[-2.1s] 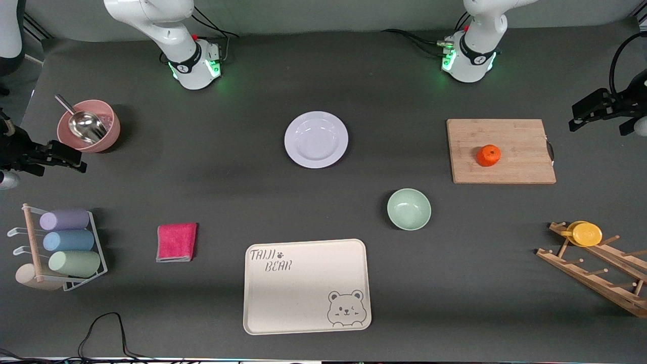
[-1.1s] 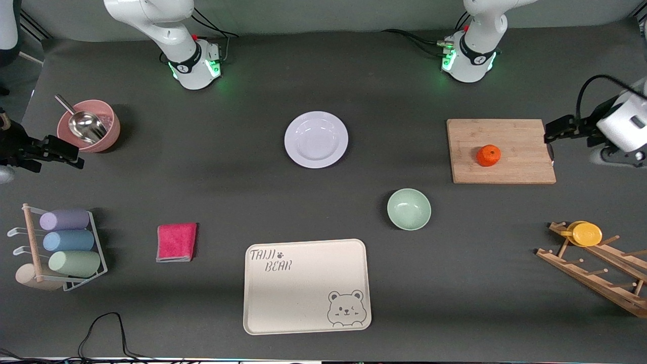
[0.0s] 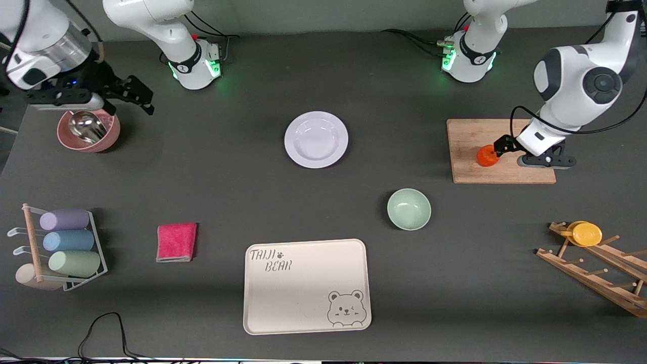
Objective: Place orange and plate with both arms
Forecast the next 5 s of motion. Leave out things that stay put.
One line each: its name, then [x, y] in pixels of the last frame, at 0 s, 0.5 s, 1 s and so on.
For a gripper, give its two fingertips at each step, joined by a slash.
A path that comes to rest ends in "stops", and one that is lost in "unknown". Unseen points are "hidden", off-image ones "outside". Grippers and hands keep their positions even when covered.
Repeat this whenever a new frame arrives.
orange: [488, 156] [488, 156] [487, 157] [486, 157] [486, 157] [470, 147] [445, 131] [420, 115] [379, 109] [342, 118] [324, 130]
robot's left gripper: [499, 154]/[530, 156] [488, 154]/[516, 155] [481, 157]/[508, 157] [476, 157]/[502, 157] [479, 158]/[497, 158] [484, 156]/[503, 157] [475, 139]/[498, 142] [430, 117]/[453, 120] [366, 105]/[389, 104] [326, 118]/[347, 114] [316, 135]/[334, 131]
robot's right gripper: [115, 113]/[151, 113] [146, 98]/[181, 97] [158, 95]/[190, 93] [176, 110]/[198, 103] [212, 119]/[226, 109] [230, 132]/[238, 120] [243, 137]/[247, 124] [249, 138]/[253, 126] [248, 139]/[252, 128] stops

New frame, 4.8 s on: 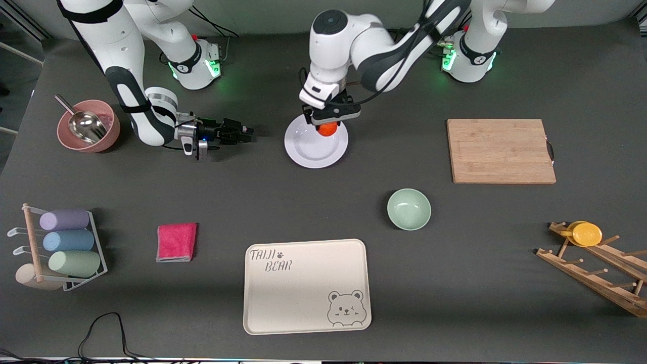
orange: [327, 126] [321, 134] [318, 137] [315, 141] hidden [315, 141] [315, 141] [315, 141] [316, 141] [317, 145] [311, 146]
robot's left gripper: [317, 128]/[336, 124] [312, 135]/[329, 131] [306, 140]/[323, 135] [306, 143]/[325, 137] [305, 151]/[329, 143] [330, 160]/[359, 152] [390, 160]/[428, 157] [485, 152]/[530, 153] [526, 143]/[569, 143] [542, 138]/[585, 139] [558, 136]/[601, 139]
robot's right gripper: [251, 139]/[253, 131] [252, 138]/[254, 133] [252, 139]/[254, 134] [252, 141]/[254, 136] [252, 142]/[254, 137] [259, 145]/[261, 140] [279, 146]/[281, 141] [289, 145]/[291, 140] [291, 144]/[292, 142] [292, 146]/[292, 145] [283, 144]/[283, 143]

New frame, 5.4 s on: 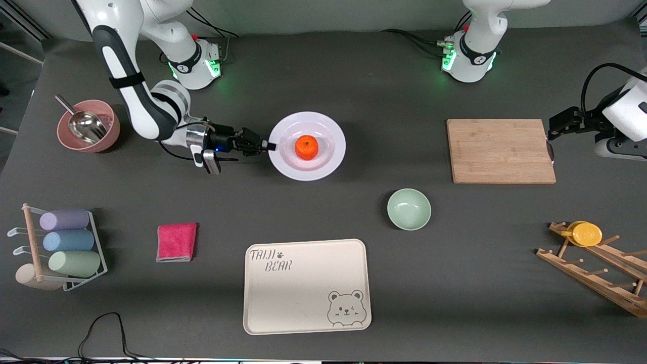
orange: [306, 148] [309, 207] [310, 261] [311, 281] stops
lavender plate: [307, 147] [310, 206] [311, 260] [311, 281] stops
robot's left gripper: [552, 136]/[595, 140] [556, 134]/[600, 137] [557, 133]/[601, 137] [560, 134]/[604, 137] [563, 134]/[608, 136] [568, 145]/[615, 147] [574, 148]/[620, 149] [573, 148]/[619, 149] [577, 148]/[623, 149] [577, 148]/[622, 149] [571, 148]/[615, 150]
robot's right gripper: [277, 149]/[277, 148] [278, 206]/[278, 205] [278, 266]/[278, 266] [280, 281]/[280, 281] [282, 277]/[282, 277] [282, 277]/[282, 276] [279, 277]/[281, 276] [267, 279]/[270, 278] [219, 273]/[226, 270] [117, 237]/[136, 225] [30, 183]/[64, 172]

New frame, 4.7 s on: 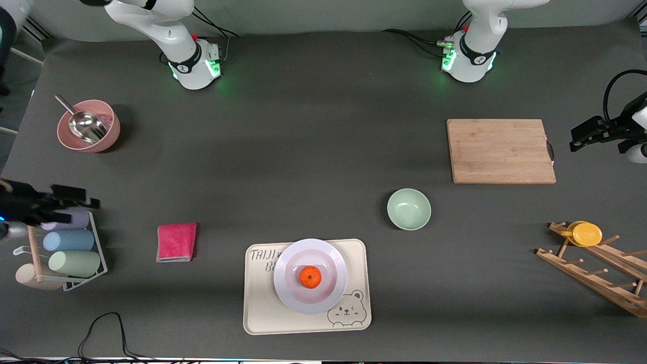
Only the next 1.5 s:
robot's right gripper: [71, 218]/[97, 204] [26, 165]/[65, 156] [44, 162]/[83, 156] [45, 164]/[84, 158]

